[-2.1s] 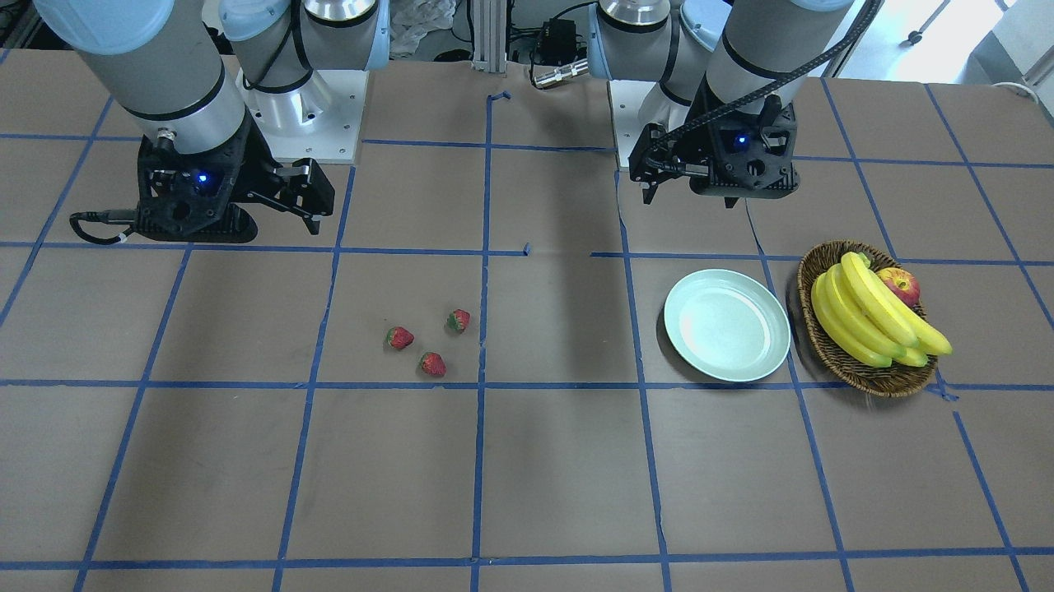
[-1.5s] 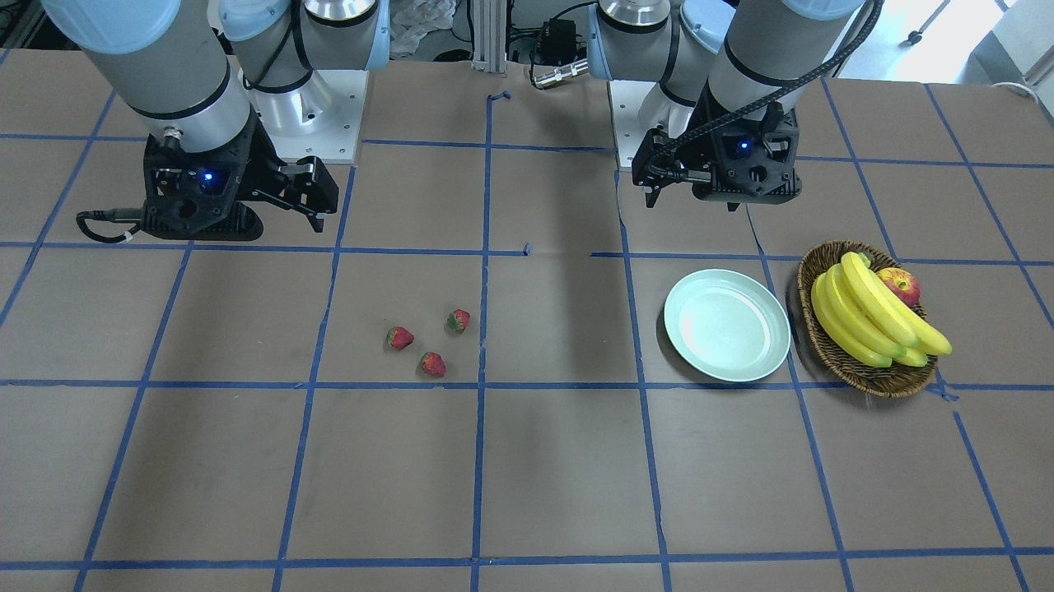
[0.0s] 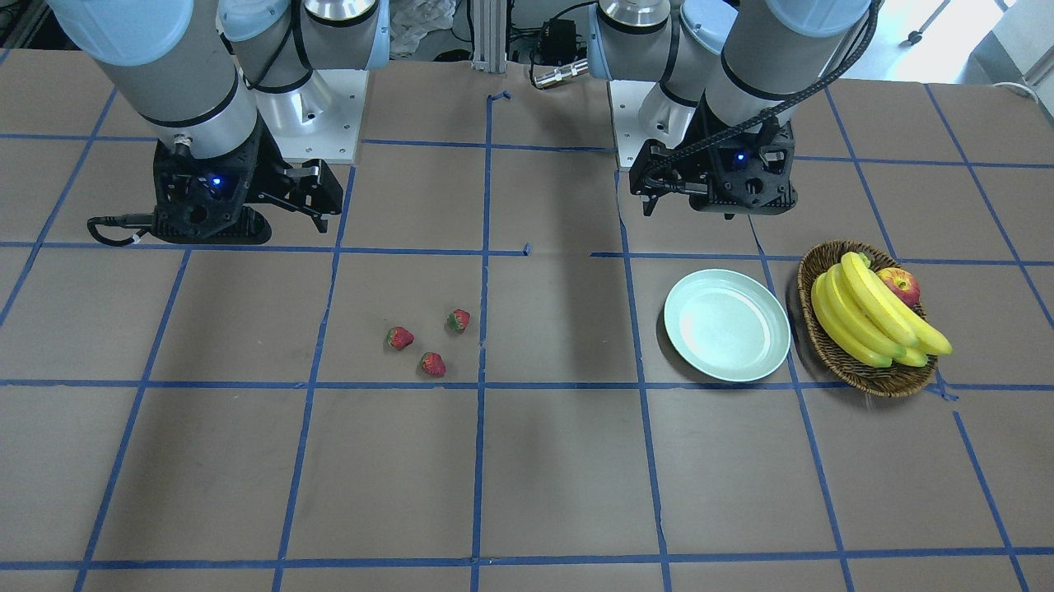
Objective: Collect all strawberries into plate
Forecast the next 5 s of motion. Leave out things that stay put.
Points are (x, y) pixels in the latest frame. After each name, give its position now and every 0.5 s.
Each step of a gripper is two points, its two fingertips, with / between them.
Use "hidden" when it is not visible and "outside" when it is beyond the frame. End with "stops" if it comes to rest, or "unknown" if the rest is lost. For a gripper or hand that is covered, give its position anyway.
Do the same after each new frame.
robot's left gripper: (723, 214)/(649, 211) (721, 215)/(648, 213) (720, 216)/(647, 214) (718, 217)/(647, 215) (717, 217)/(646, 215) (715, 218)/(644, 215) (714, 218)/(643, 216) (714, 218)/(643, 216) (717, 217)/(646, 215) (729, 219)/(657, 217) (753, 232)/(682, 233)
robot's right gripper: (323, 225)/(242, 225) (354, 234)/(276, 237) (387, 265)/(316, 273) (404, 301)/(343, 320) (413, 324)/(357, 345) (419, 324)/(369, 343) (415, 325)/(377, 340) (407, 330)/(388, 337) (385, 330)/(363, 337) (423, 325)/(401, 333) (488, 322)/(468, 330)

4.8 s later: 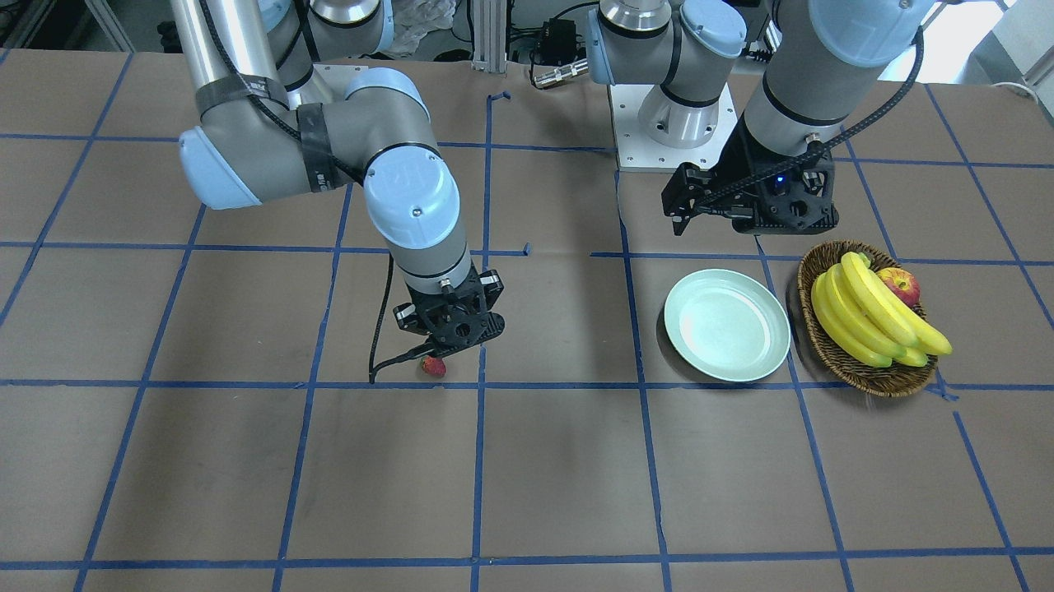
robot's left gripper: (749, 229)/(678, 230) (754, 234)/(684, 235) (753, 235)/(682, 236) (752, 236)/(681, 237) (750, 240)/(680, 241) (749, 248)/(679, 249) (741, 251)/(671, 251) (733, 255)/(664, 254) (724, 257)/(654, 255) (711, 255)/(642, 251) (709, 254)/(641, 250)
robot's right gripper: (468, 323)/(447, 332) (518, 319)/(499, 327) (533, 324)/(515, 332) (537, 320)/(513, 332) (549, 301)/(497, 326) (493, 310)/(429, 328) (469, 336)/(404, 340) (466, 351)/(404, 352) (453, 355)/(393, 356) (449, 355)/(393, 355) (450, 357)/(401, 358)

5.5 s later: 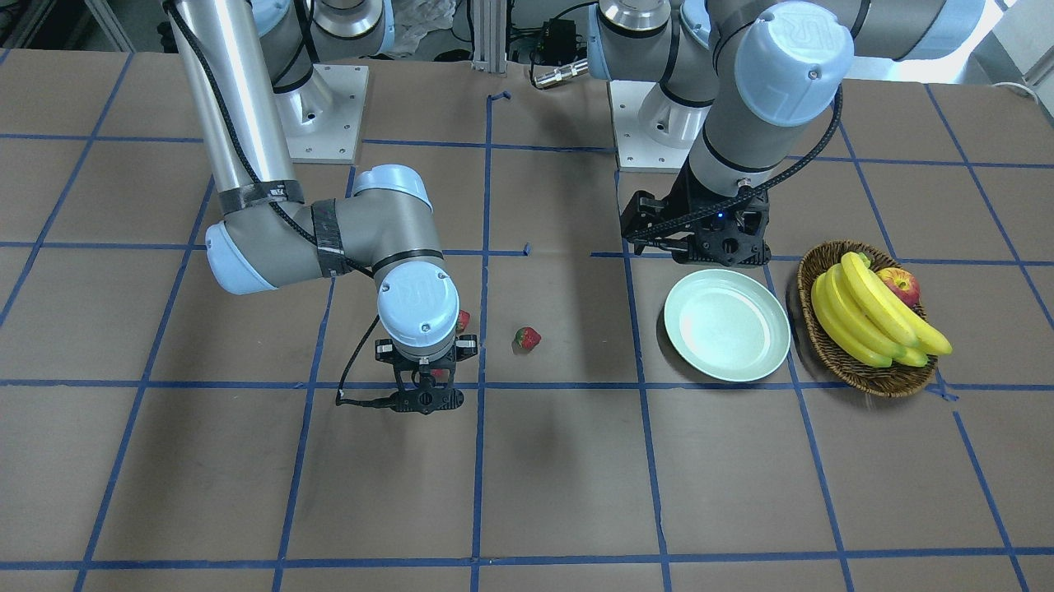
red strawberry: (436, 375) (438, 375) hidden hidden hidden hidden hidden hidden (598, 335) stops
robot's left gripper: (709, 253)/(640, 250) (710, 251)/(641, 247) (729, 250)/(659, 249) (785, 268)/(715, 267) (790, 272)/(721, 271) (787, 272)/(720, 271) (787, 271)/(719, 271) (788, 272)/(720, 271) (786, 272)/(718, 271) (779, 273)/(711, 270) (770, 272)/(701, 268)
robot's right gripper: (441, 360)/(418, 361) (441, 366)/(419, 367) (471, 366)/(447, 368) (528, 342)/(505, 346) (578, 322)/(557, 328) (585, 323)/(566, 329) (597, 320)/(565, 332) (607, 301)/(552, 321) (536, 309)/(471, 320) (462, 317)/(400, 319) (463, 315)/(405, 309)

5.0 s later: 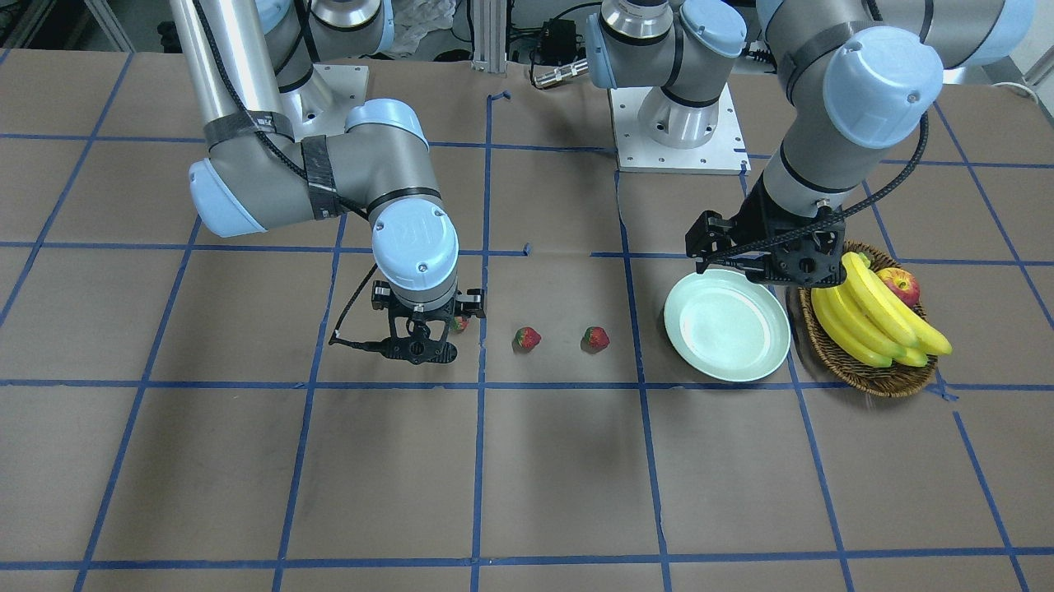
red strawberry: (458, 321) (458, 322) (458, 323) hidden hidden hidden (497, 339) hidden hidden hidden (580, 349)
robot's right gripper: (462, 315)/(403, 310) (475, 315)/(419, 302) (477, 311)/(424, 298) (478, 320)/(429, 308) (464, 319)/(445, 314) (468, 329)/(450, 324) (505, 338)/(485, 335) (557, 337)/(537, 337) (579, 329)/(559, 331) (584, 323)/(556, 326) (586, 317)/(540, 322)

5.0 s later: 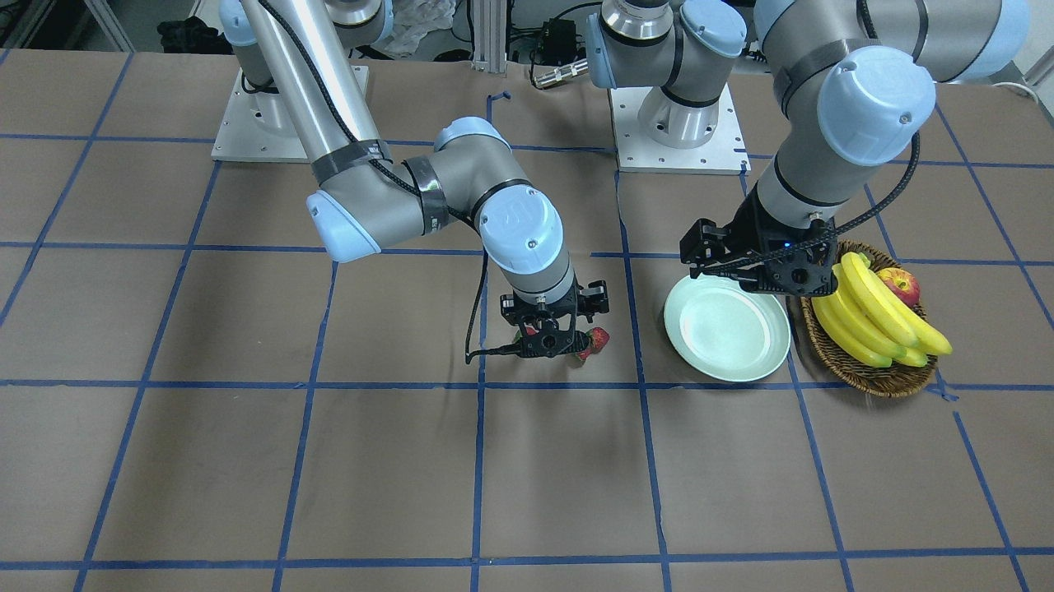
robot's left gripper: (763, 276)/(695, 273) (757, 277)/(690, 277) (715, 289)/(650, 297) (674, 302)/(613, 316) (641, 330)/(581, 319) (617, 341)/(572, 305) (612, 337)/(574, 296) (609, 345)/(574, 303) (608, 349)/(580, 315) (620, 344)/(608, 331) (633, 340)/(621, 327)
robot's right gripper: (585, 318)/(543, 323) (546, 297)/(483, 301) (437, 271)/(366, 275) (385, 247)/(310, 250) (354, 222)/(278, 227) stops

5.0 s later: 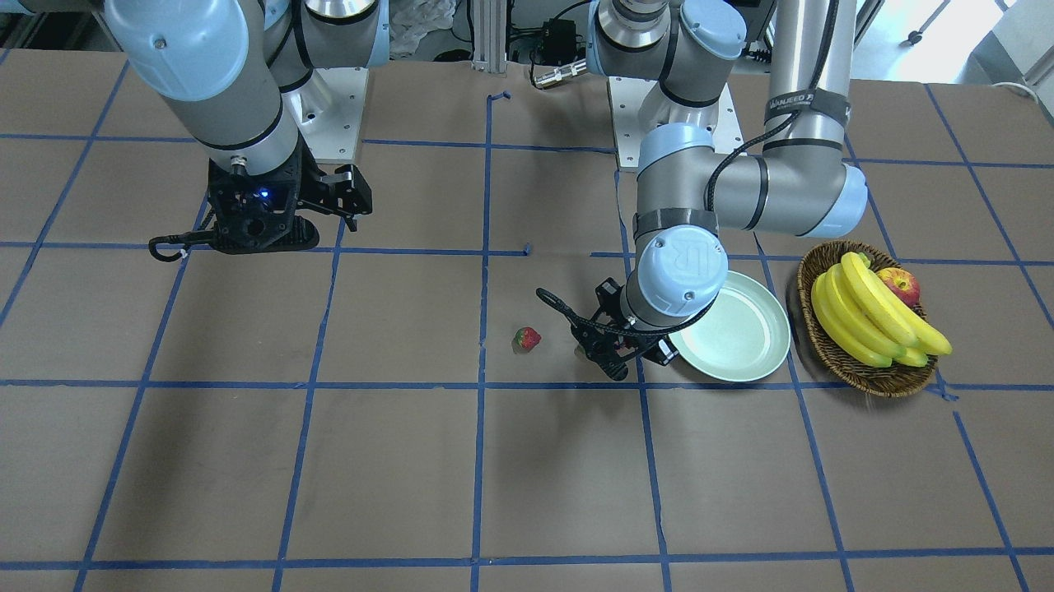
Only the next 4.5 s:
robot's left gripper: (631, 342)/(619, 328) (705, 328)/(691, 315) (759, 319)/(746, 307) (769, 329)/(739, 300) (756, 346)/(709, 308) (695, 361)/(643, 329) (627, 367)/(578, 335) (608, 368)/(562, 336) (605, 364)/(562, 332) (606, 355)/(577, 334)

